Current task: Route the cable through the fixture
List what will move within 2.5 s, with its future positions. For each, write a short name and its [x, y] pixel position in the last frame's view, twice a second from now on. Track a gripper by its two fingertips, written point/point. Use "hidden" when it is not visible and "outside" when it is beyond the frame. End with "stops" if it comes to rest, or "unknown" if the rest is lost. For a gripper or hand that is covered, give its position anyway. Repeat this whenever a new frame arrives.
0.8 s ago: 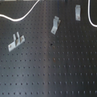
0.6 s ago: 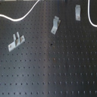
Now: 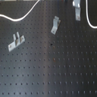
white cable: [87, 16] [84, 13] [80, 8] [78, 6] [78, 6] [78, 7]
robot gripper: [77, 7]/[85, 0] [81, 22]/[82, 1] [87, 26]/[76, 4] [82, 25]/[75, 6] [71, 19]/[75, 8] [61, 14]/[75, 10]

